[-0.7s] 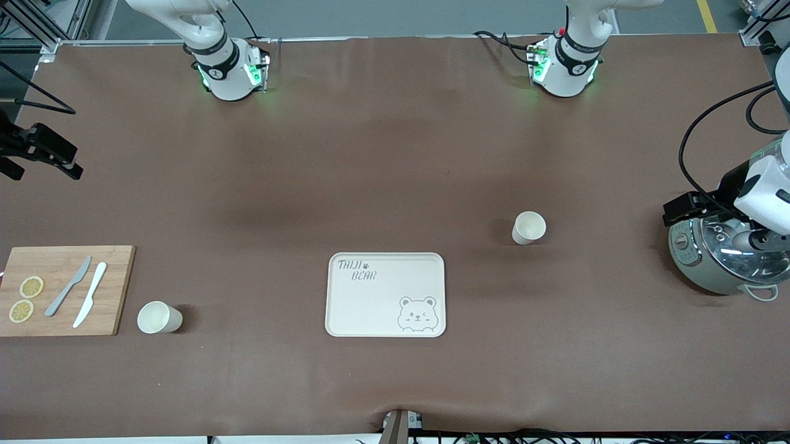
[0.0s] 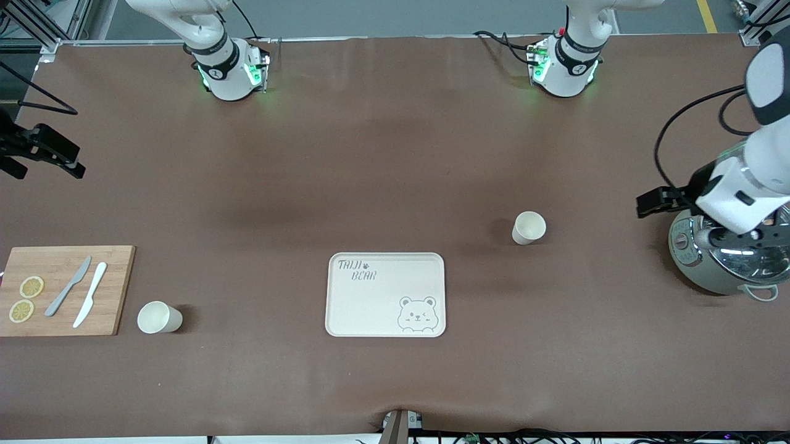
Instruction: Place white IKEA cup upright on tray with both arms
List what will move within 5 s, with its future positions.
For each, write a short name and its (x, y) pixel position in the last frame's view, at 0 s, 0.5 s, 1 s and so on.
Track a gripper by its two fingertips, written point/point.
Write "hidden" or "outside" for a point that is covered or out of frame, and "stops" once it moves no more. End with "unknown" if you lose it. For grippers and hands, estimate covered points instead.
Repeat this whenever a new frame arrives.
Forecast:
white cup: (159, 317) (159, 317) (159, 317) (159, 317) (159, 317) (159, 317) (160, 317) (162, 319) (175, 323) (210, 325) (273, 309)
white cup: (528, 227) hidden hidden hidden hidden (528, 227) (529, 230) (532, 244) (523, 264) (488, 284) (444, 287)
robot's left gripper: (637, 215)/(685, 212) (551, 237)/(596, 240) (501, 256)/(541, 263) (512, 235)/(547, 244) (529, 225)/(562, 234) (528, 226)/(561, 236) (528, 235)/(549, 241) (538, 255)/(540, 255) (543, 275)/(544, 276) (499, 290)/(500, 290) (447, 291)/(448, 291)
robot's right gripper: (29, 176)/(82, 175) (38, 182)/(90, 181) (58, 194)/(108, 193) (96, 252)/(140, 251) (128, 292)/(168, 291) (154, 312)/(189, 311) (164, 322)/(197, 318) (167, 324)/(179, 322) (176, 332)/(177, 331) (220, 330)/(222, 330) (291, 308)/(292, 308)

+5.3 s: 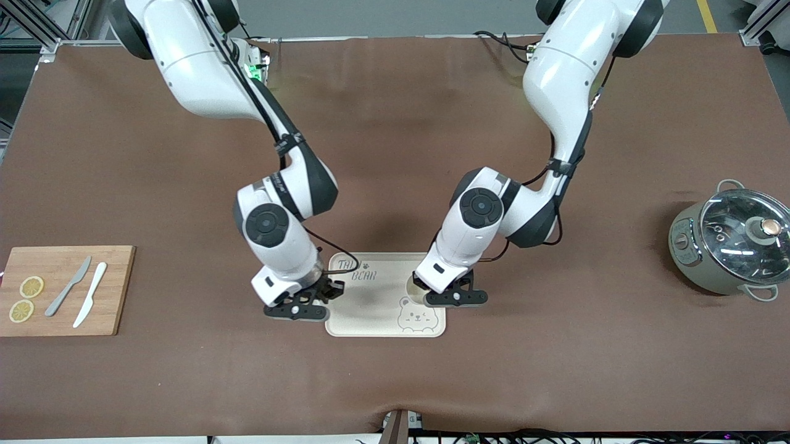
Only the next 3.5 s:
white cup: (311, 298) (347, 295) stops
robot's left gripper: (430, 292)/(431, 292) (416, 294)/(417, 294) (416, 293)/(417, 293) (411, 293)/(422, 293) (426, 297)/(461, 294) (517, 318)/(558, 320) (581, 313)/(624, 316) (643, 239)/(693, 243)
robot's right gripper: (324, 300)/(325, 300) (354, 299)/(356, 299) (349, 299)/(363, 300) (336, 302)/(367, 305) (299, 311)/(336, 318) (224, 321)/(263, 328) (127, 312)/(169, 320) (67, 278)/(110, 285)

